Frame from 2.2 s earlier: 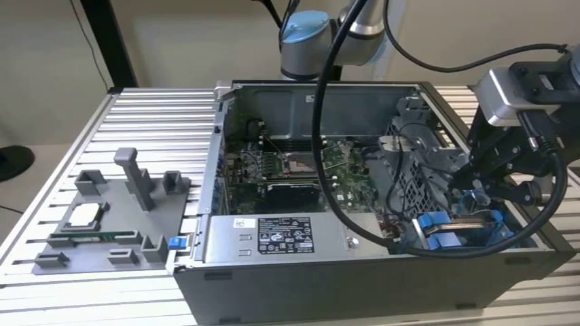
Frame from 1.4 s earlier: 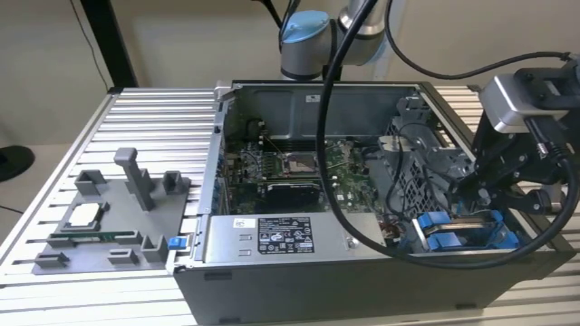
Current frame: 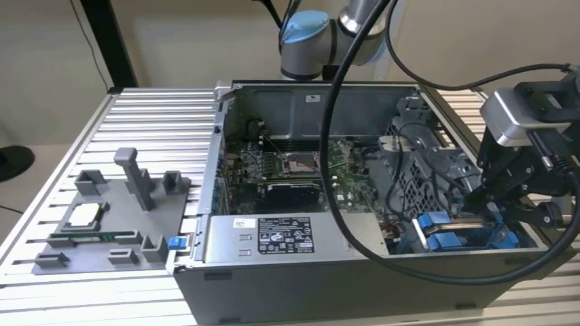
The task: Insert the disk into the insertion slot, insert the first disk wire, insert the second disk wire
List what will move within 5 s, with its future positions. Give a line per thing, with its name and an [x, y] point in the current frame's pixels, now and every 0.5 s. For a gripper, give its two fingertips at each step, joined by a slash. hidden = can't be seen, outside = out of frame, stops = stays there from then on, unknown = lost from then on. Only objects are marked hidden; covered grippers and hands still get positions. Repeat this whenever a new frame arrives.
black disk wire: [441, 183] [447, 187] stops
gripper: [475, 205]/[475, 205] [482, 216]/[482, 216] [489, 226]/[489, 226] [490, 227]/[490, 227] [490, 226]/[490, 226] [490, 226]/[490, 226] [491, 226]/[491, 226] [491, 225]/[491, 225] [491, 225]/[491, 225] [490, 225]/[490, 225] [485, 218]/[485, 218]

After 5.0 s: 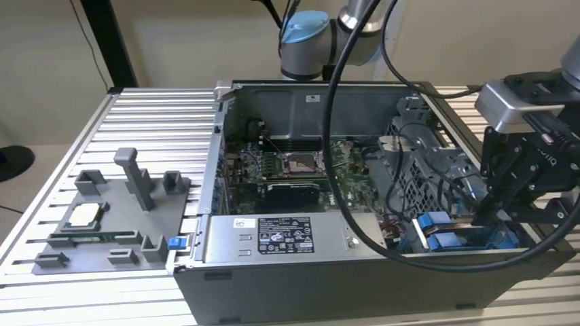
gripper: [485, 218]/[485, 218] [478, 208]/[478, 208] [480, 205]/[480, 205] [486, 206]/[486, 206] stops

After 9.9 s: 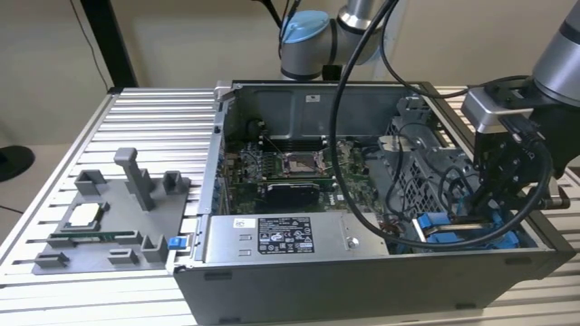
gripper: [478, 207]/[478, 207] [478, 207]/[478, 207] [479, 208]/[479, 208] [479, 208]/[479, 208] [480, 209]/[480, 209] [479, 211]/[479, 211] [476, 214]/[476, 214] [474, 217]/[474, 217] [464, 185]/[497, 238] [470, 177]/[505, 231] [474, 172]/[510, 226]

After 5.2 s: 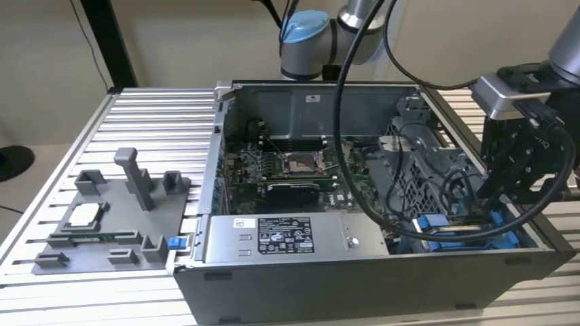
gripper: [475, 170]/[512, 224] [475, 169]/[512, 223] [476, 169]/[513, 223] [479, 169]/[516, 222] [484, 168]/[522, 222] [488, 168]/[527, 222] stops

